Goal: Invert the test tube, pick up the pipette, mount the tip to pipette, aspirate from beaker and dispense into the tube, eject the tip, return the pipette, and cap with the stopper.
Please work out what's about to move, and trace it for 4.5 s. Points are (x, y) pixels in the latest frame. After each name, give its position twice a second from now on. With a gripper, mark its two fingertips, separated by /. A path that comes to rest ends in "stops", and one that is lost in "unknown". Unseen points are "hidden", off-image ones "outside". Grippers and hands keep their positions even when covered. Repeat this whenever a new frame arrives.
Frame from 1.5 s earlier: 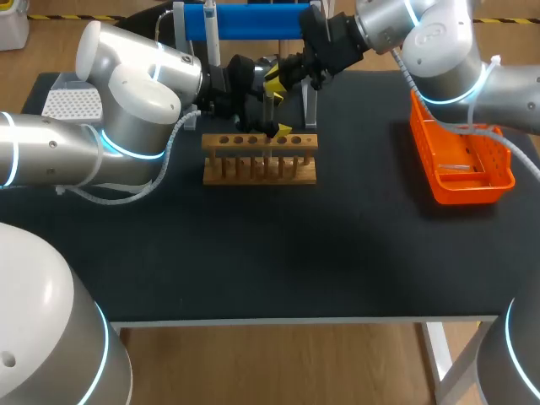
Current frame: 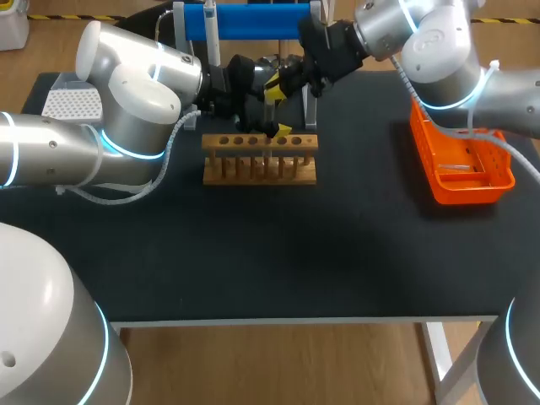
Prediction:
robot's right gripper: (265, 97)/(265, 92) (267, 97)/(266, 80) (273, 93)/(271, 79) (269, 84)/(269, 84) (263, 86)/(263, 86) (261, 88)/(261, 87) (260, 91)/(260, 91) (263, 81)/(263, 81) (287, 87)/(284, 66) (315, 110)/(312, 81)

